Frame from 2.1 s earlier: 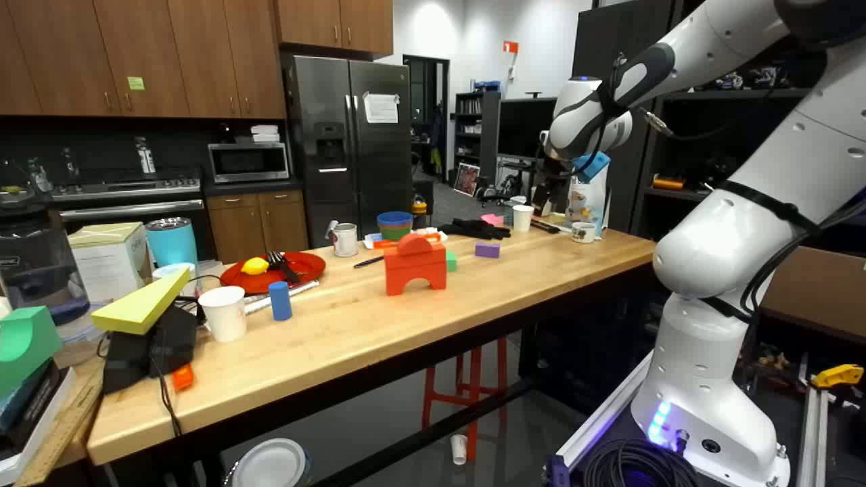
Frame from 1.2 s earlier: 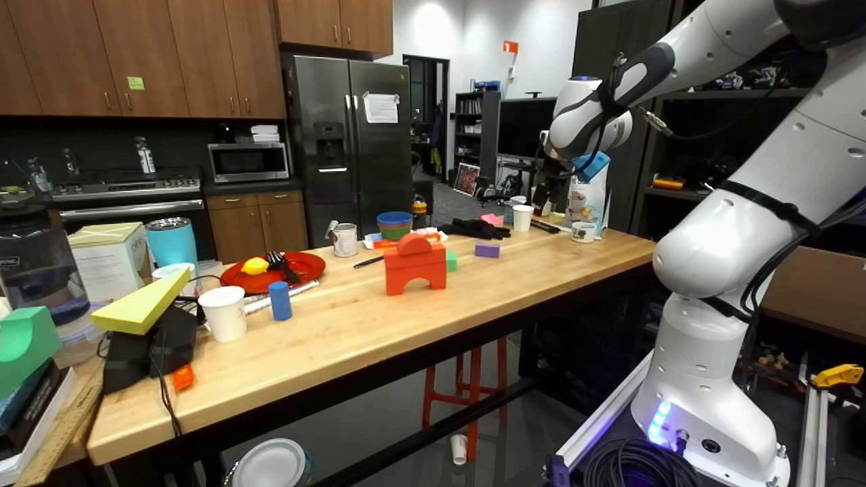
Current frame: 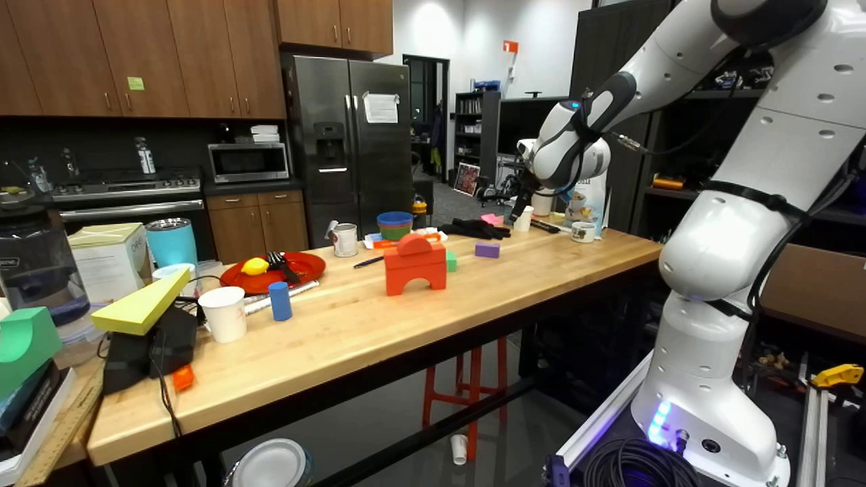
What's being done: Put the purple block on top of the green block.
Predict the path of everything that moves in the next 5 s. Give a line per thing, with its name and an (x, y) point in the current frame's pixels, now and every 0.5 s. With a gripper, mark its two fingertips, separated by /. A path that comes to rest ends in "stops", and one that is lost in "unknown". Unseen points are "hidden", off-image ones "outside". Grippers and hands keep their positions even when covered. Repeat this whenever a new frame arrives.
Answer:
gripper: (519, 204)/(512, 221) (517, 213)/(512, 231) (499, 210)/(494, 230) (506, 225)/(501, 244) (519, 231)/(514, 248) (516, 233)/(511, 249) (519, 233)/(515, 250) (519, 223)/(516, 240) (508, 221)/(506, 239) stops

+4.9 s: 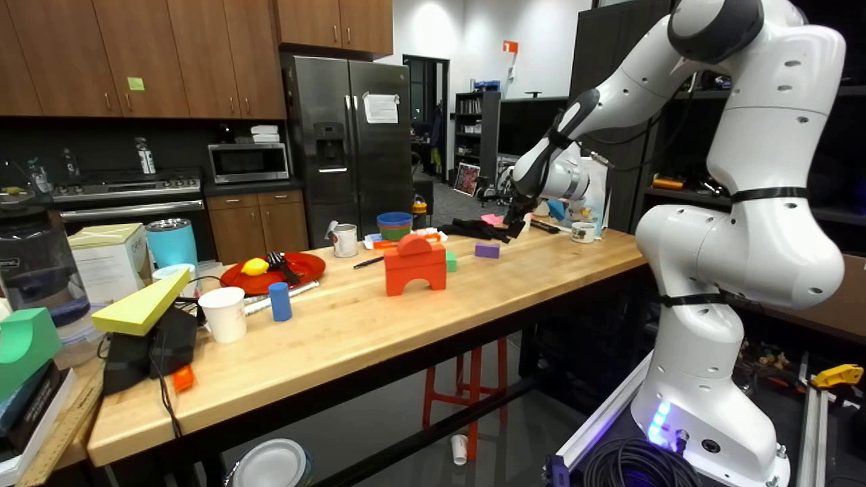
purple block: (487, 250) (487, 250) (487, 250) (487, 250) (487, 250) (487, 250) (484, 239) (481, 232) (478, 225) (476, 219) (481, 216)
gripper: (505, 225)/(504, 243) (497, 224)/(498, 241) (484, 236)/(486, 251) (483, 246)/(486, 259) (484, 246)/(486, 254) (485, 247)/(485, 250) (483, 236)/(484, 239) (482, 221)/(483, 225) (477, 218)/(477, 222) (475, 216)/(476, 221) (482, 213)/(483, 218)

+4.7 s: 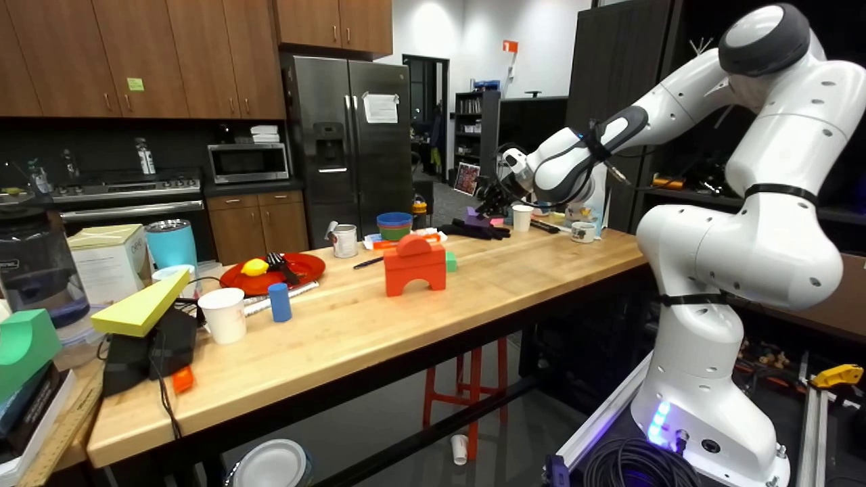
purple block: (478, 216) (484, 215) (487, 217) (488, 219) (490, 221) (491, 223) (491, 223) (488, 225) (481, 215) (468, 205) (457, 207)
gripper: (477, 214)/(478, 219) (484, 213)/(485, 218) (487, 214)/(488, 220) (486, 224)/(487, 229) (493, 220)/(494, 226) (493, 221)/(493, 226) (493, 221)/(493, 226) (493, 225)/(496, 230) (485, 213)/(489, 218) (468, 198)/(473, 203) (460, 204)/(464, 209)

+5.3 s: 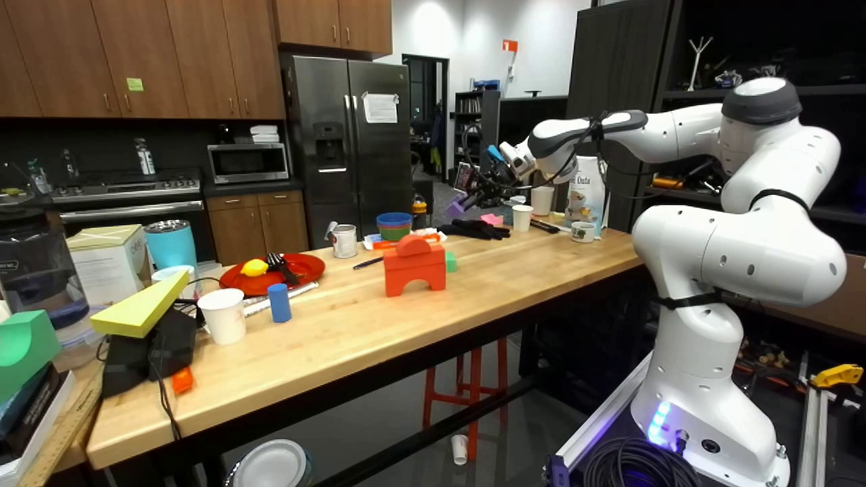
purple block: (455, 210) (454, 222) (453, 231) (453, 237) (453, 240) (454, 242) (455, 243) (457, 244) (458, 245) (457, 241) (455, 237)
gripper: (458, 206)/(462, 211) (456, 219)/(460, 224) (457, 229)/(462, 234) (455, 235)/(460, 239) (455, 239)/(460, 244) (457, 243)/(462, 247) (458, 241)/(463, 246) (459, 242)/(464, 246) (461, 243)/(466, 248) (459, 238)/(464, 243) (458, 234)/(463, 238)

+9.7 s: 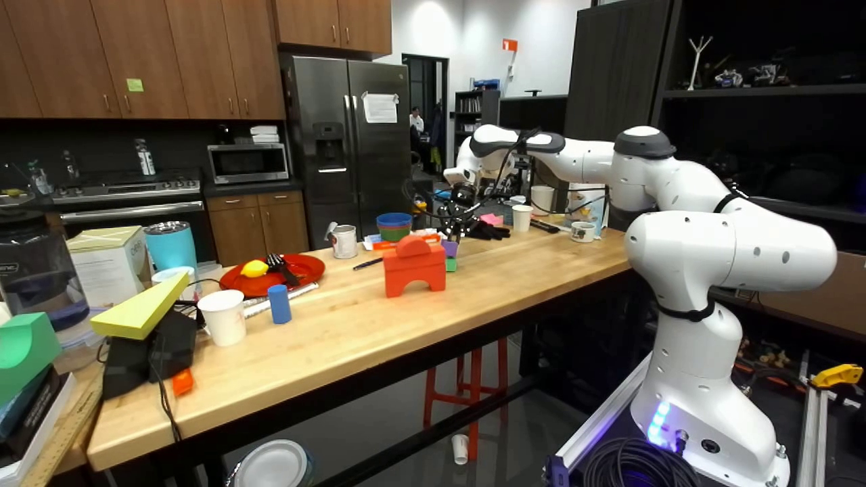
gripper: (449, 244)/(456, 246) (446, 242)/(462, 246) (440, 232)/(468, 238) (446, 209)/(474, 216) (465, 195)/(494, 198) (471, 172)/(502, 171) (459, 146)/(490, 139) (444, 144)/(476, 134) (399, 182)/(435, 172) (363, 200)/(403, 190) (353, 190)/(394, 181)

